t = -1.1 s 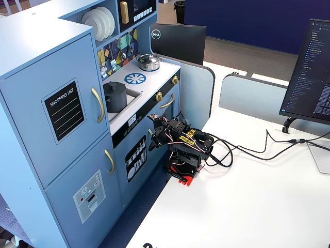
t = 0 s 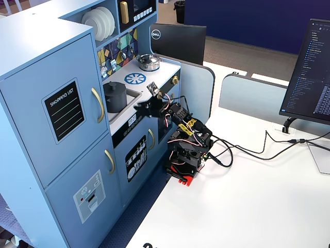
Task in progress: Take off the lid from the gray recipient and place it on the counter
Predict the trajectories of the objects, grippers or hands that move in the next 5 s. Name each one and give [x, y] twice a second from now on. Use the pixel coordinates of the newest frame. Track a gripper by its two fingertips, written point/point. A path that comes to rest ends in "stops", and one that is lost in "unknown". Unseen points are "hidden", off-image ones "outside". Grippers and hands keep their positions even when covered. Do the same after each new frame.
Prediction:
gray pot lid: [114, 88] [114, 88] [114, 88] [114, 88] [114, 87] [119, 82] [133, 76] [144, 73] [144, 81] [145, 83] [145, 84]
black robot gripper: [134, 107]/[137, 104] [121, 94]/[130, 86] [113, 92]/[122, 85] [110, 90]/[115, 84] [109, 87]/[112, 83] [115, 82]/[118, 79] [129, 76]/[133, 73] [141, 73]/[144, 71] [141, 81]/[145, 80] [139, 82]/[146, 80] [138, 82]/[147, 81]

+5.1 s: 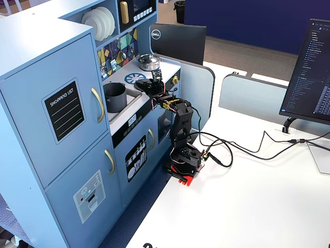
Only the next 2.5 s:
black robot gripper: [137, 82]/[147, 81] [143, 93]/[151, 92] [149, 103]/[154, 102] [151, 125]/[154, 124] [150, 150]/[152, 149] [154, 153]/[156, 152]

